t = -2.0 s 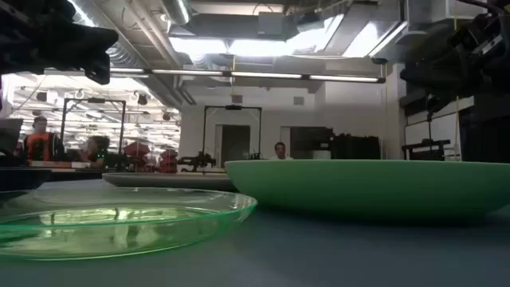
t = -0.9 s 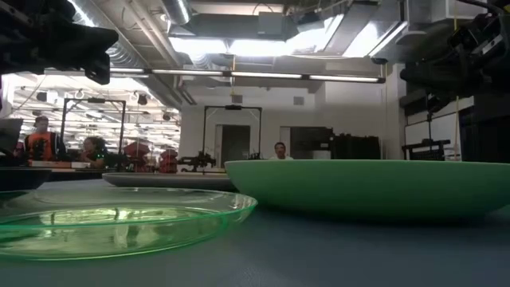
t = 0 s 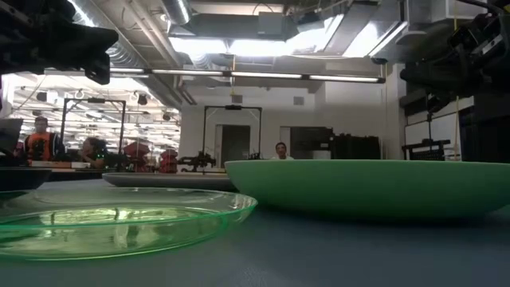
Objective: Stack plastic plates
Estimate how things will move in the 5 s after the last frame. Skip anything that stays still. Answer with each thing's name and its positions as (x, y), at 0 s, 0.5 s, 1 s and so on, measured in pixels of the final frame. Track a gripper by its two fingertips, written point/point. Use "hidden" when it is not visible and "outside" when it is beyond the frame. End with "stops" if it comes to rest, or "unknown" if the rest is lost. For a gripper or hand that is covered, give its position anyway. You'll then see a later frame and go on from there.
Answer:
robot's left gripper: (116, 36)/(116, 36) (128, 46)/(128, 46) (136, 59)/(132, 48) (142, 55)/(137, 36) (167, 60)/(165, 41) (211, 49)/(213, 31) (262, 50)/(269, 36) (286, 98)/(296, 89) (285, 140)/(295, 136) (277, 171)/(289, 167) (275, 182)/(286, 179)

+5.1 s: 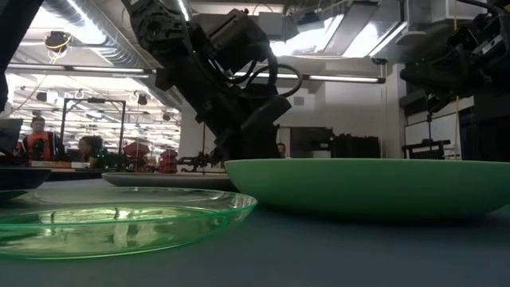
opaque green plate: (375, 190) (371, 189) (361, 189) (335, 132) (268, 74) (215, 88) (183, 129) (182, 142) (180, 155) (179, 165) (178, 169)
robot's left gripper: (276, 182)/(285, 179) (279, 180)/(282, 179) (283, 173)/(283, 172) (280, 120)/(280, 119) (241, 82)/(241, 82) (194, 90)/(194, 89) (168, 121)/(168, 121) (165, 146)/(165, 146) (156, 157)/(156, 157) stops

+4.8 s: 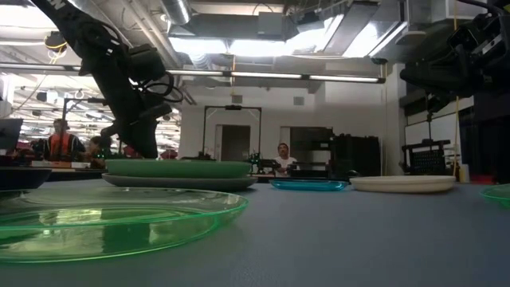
transparent green plate: (110, 224) (110, 224) (110, 224) (110, 224) (110, 224) (110, 224) (110, 224) (110, 224) (110, 224) (114, 225) (127, 227)
black plate: (13, 179) (13, 179) (13, 179) (13, 179) (13, 179) (13, 179) (13, 179) (14, 177) (18, 171) (22, 173) (27, 170)
robot's left gripper: (152, 158)/(156, 157) (160, 151)/(164, 150) (194, 118)/(197, 115) (183, 99)/(183, 94) (57, 115)/(51, 110) (10, 141)/(1, 138) (7, 158)/outside (1, 174)/outside outside outside outside

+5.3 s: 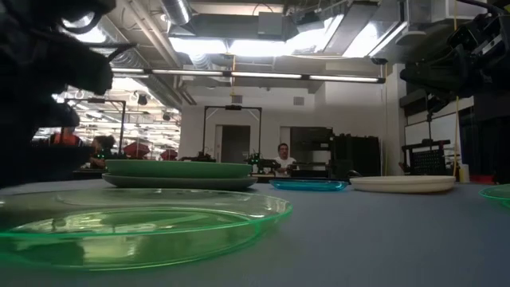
black plate: (30, 166) (98, 121) (166, 76) (200, 120) (194, 149) (192, 158) (190, 161) (188, 164) hidden hidden hidden
robot's left gripper: (11, 156)/(10, 155) (71, 106)/(70, 105) (162, 104)/(162, 103) (170, 122)/(170, 121) (162, 147)/(162, 147) (158, 159)/(158, 159) (153, 160)/(154, 160) (152, 161)/(156, 160) (157, 153)/(162, 152) (197, 137)/(201, 134) (224, 116)/(228, 112)
robot's right gripper: (404, 71)/(404, 71) (404, 71)/(404, 71) (404, 71)/(404, 71) (404, 71)/(404, 71) (404, 71)/(404, 71) (404, 71)/(404, 71) (404, 71)/(404, 71) (404, 71)/(404, 71) (400, 64)/(398, 69) (401, 54)/(399, 65) (388, 96)/(391, 101)

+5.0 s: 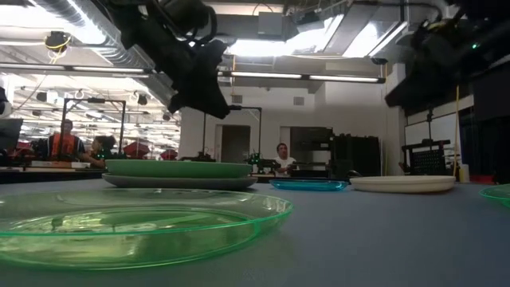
beige plate: (402, 184) (402, 184) (402, 184) (402, 184) (402, 184) (414, 183) (415, 183) (407, 177) (371, 147) (348, 130) (334, 125)
robot's right gripper: (388, 96)/(391, 101) (392, 140)/(394, 140) (402, 171)/(404, 168) (406, 184)/(409, 182) (407, 184)/(409, 183) (409, 184)/(409, 183) (409, 183)/(409, 183) (399, 173)/(399, 173) (363, 129)/(363, 129) (355, 118)/(355, 118) (357, 114)/(357, 114)

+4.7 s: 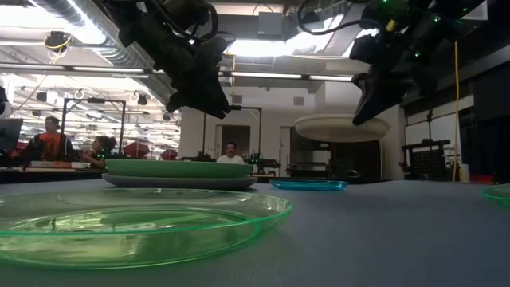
beige plate: (342, 128) (329, 123) (326, 116) (320, 122) (315, 125) (312, 125) (308, 128) (304, 131) (286, 130) (239, 130) (199, 142)
robot's left gripper: (224, 116)/(229, 111) (236, 103)/(243, 94) (246, 100)/(254, 89) (258, 118)/(267, 106) (258, 143)/(268, 132) (259, 142)/(266, 134) (262, 139)/(263, 137) (260, 139)/(262, 138) (249, 140)/(251, 138) (198, 128)/(199, 127) (166, 139)/(167, 138)
robot's right gripper: (356, 117)/(356, 117) (359, 112)/(359, 112) (367, 103)/(367, 103) (387, 120)/(387, 120) (372, 114)/(372, 114) (372, 114)/(372, 114) (376, 114)/(366, 112) (381, 109)/(366, 107) (368, 74)/(356, 71) (362, 74)/(352, 71) (361, 74)/(351, 72)

